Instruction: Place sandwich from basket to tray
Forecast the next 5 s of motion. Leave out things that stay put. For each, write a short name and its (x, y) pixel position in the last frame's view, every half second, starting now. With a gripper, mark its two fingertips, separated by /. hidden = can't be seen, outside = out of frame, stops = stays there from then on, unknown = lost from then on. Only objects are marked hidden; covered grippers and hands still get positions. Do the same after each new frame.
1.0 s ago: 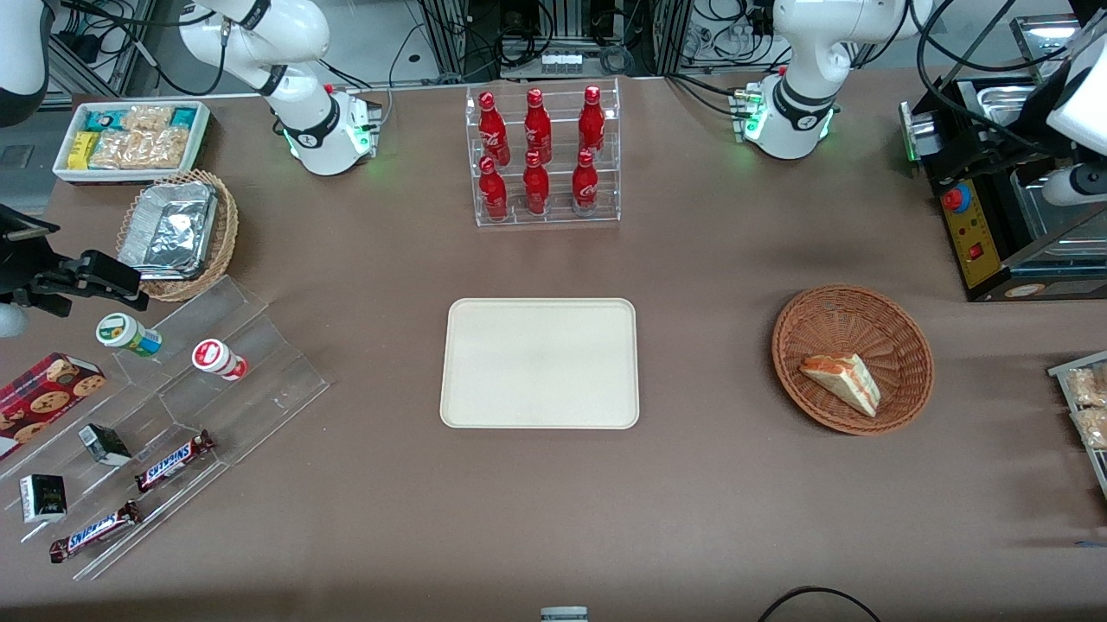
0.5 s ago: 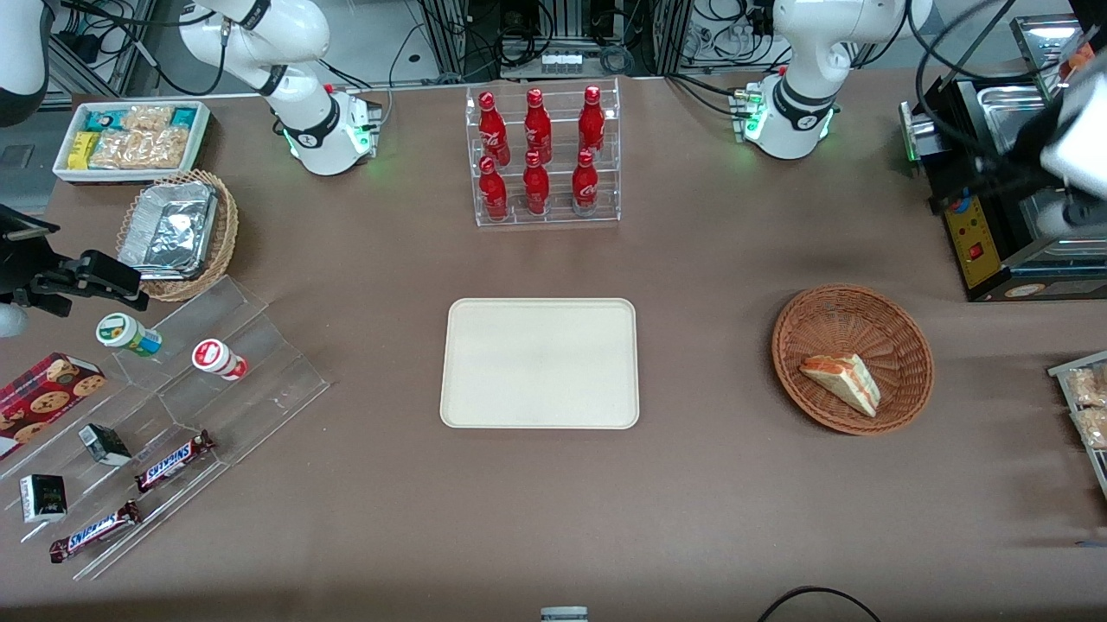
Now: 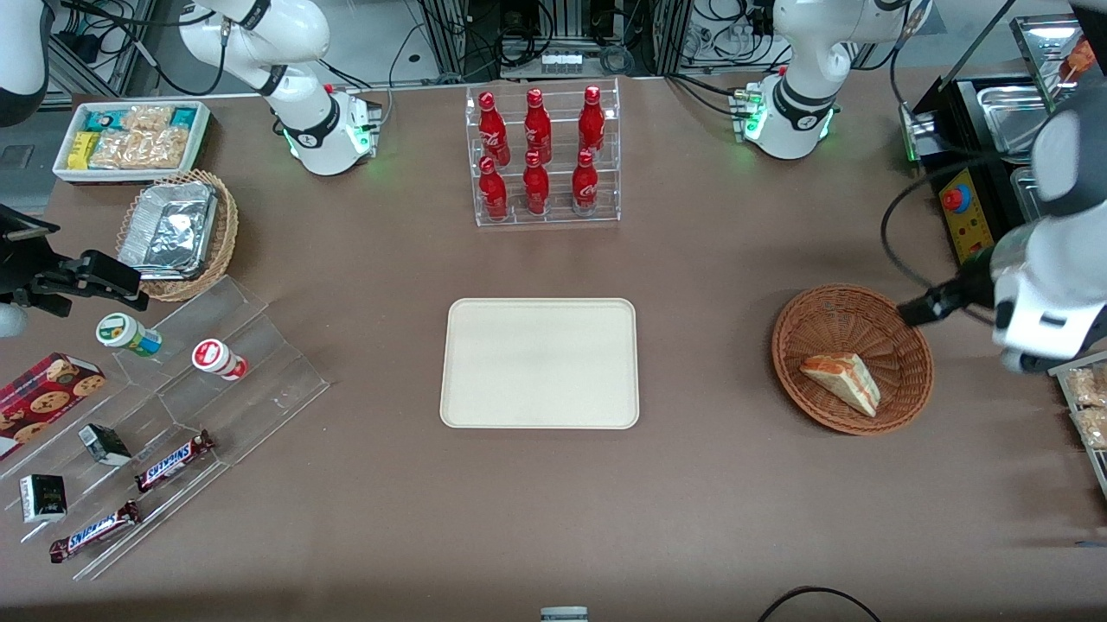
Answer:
wrapped triangular sandwich: (842, 380) (842, 380) (842, 380) (842, 380) (842, 380) (845, 378) (851, 364) (808, 348) (712, 352) (629, 372) (598, 363)
gripper: (902, 312)/(957, 279) (873, 361)/(910, 320) (846, 377)/(878, 339) (835, 393)/(866, 356) (829, 392)/(858, 356) (830, 387)/(848, 363) (856, 357)/(868, 344) (806, 334)/(815, 328) (707, 325)/(715, 322) (615, 346)/(624, 345) (583, 339)/(592, 338)

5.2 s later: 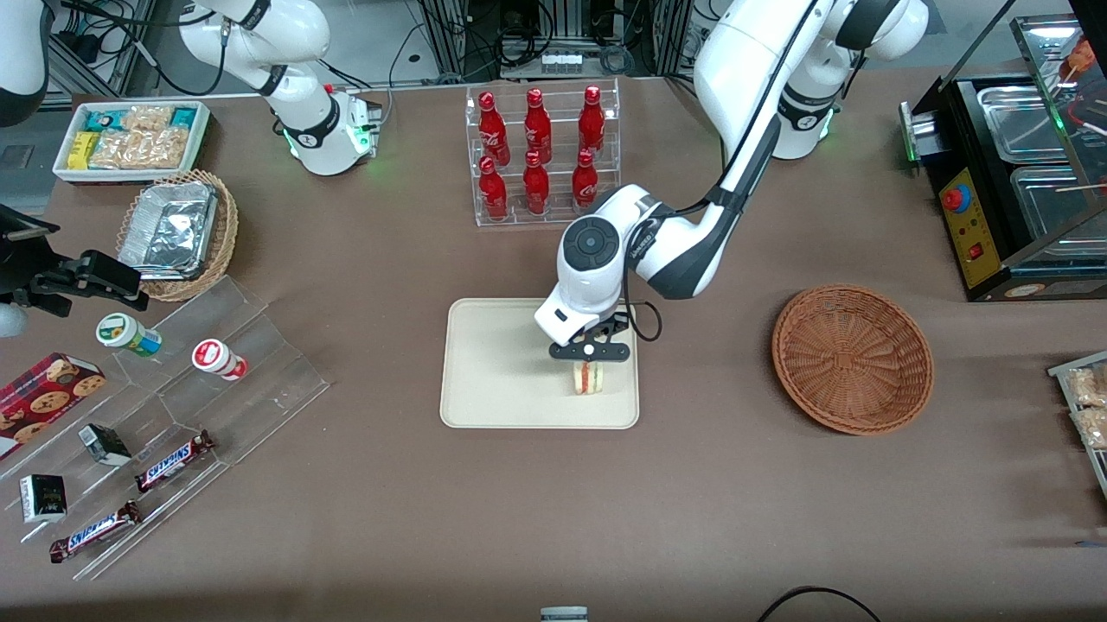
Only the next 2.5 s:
gripper: (585, 338)/(593, 338) (587, 346)/(595, 346) (582, 348)/(604, 349) (580, 339)/(632, 337) (626, 315)/(685, 303) (755, 293)/(815, 267)

